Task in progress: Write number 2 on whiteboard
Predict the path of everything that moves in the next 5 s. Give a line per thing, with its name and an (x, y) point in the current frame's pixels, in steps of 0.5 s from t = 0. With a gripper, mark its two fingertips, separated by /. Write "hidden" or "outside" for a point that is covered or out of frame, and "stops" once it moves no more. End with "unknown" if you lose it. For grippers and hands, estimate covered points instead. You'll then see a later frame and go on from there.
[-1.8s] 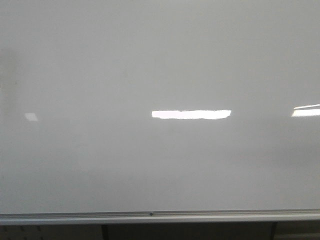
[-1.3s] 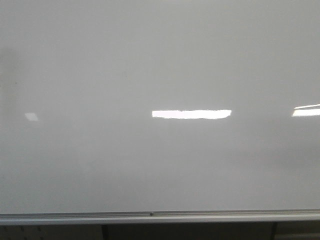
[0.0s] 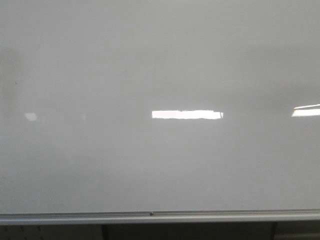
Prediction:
black-tipped marker with taped magnet: hidden hidden hidden hidden hidden hidden hidden hidden (17, 24) (66, 31) (93, 31)
left gripper: outside outside outside outside outside (3, 74)/(5, 94) (4, 80)/(2, 86) outside outside (51, 67)/(62, 53) (80, 71)/(92, 56)
right gripper: outside outside outside outside outside outside outside outside outside (293, 9)/(284, 2) (192, 11)/(177, 3)

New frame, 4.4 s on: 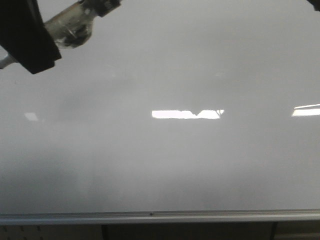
black-tipped marker with taped magnet: (59, 31) (93, 31) (94, 30) (109, 20) (189, 6) (283, 1) (308, 24) (272, 32) (263, 39) (265, 58) (266, 68)
left gripper: (44, 66)/(54, 53) (80, 71)/(92, 56) (81, 70)/(93, 55) (61, 48)/(74, 32) outside outside outside outside outside outside outside
right gripper: (317, 8)/(310, 2) (199, 9)/(184, 2) (163, 16)/(147, 7) (166, 10)/(153, 4) outside outside outside outside (275, 50)/(267, 31) (279, 76)/(269, 53) (283, 91)/(272, 63)

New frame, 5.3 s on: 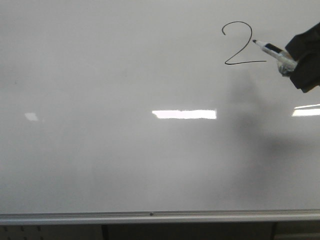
black-tipped marker with taped magnet: (282, 58) (261, 46) (255, 47) (255, 47) (256, 45) (130, 4) hidden hidden hidden (3, 40) (3, 40)
left gripper: outside outside (180, 45)/(204, 13) (226, 67)/(242, 46) (226, 65)/(243, 44) (98, 11)/(85, 7) outside outside outside (9, 68)/(9, 54) outside
right gripper: (298, 84)/(289, 50) (307, 73)/(307, 36) (306, 76)/(304, 34) (306, 76)/(304, 34) (315, 82)/(298, 35) outside outside outside outside outside outside

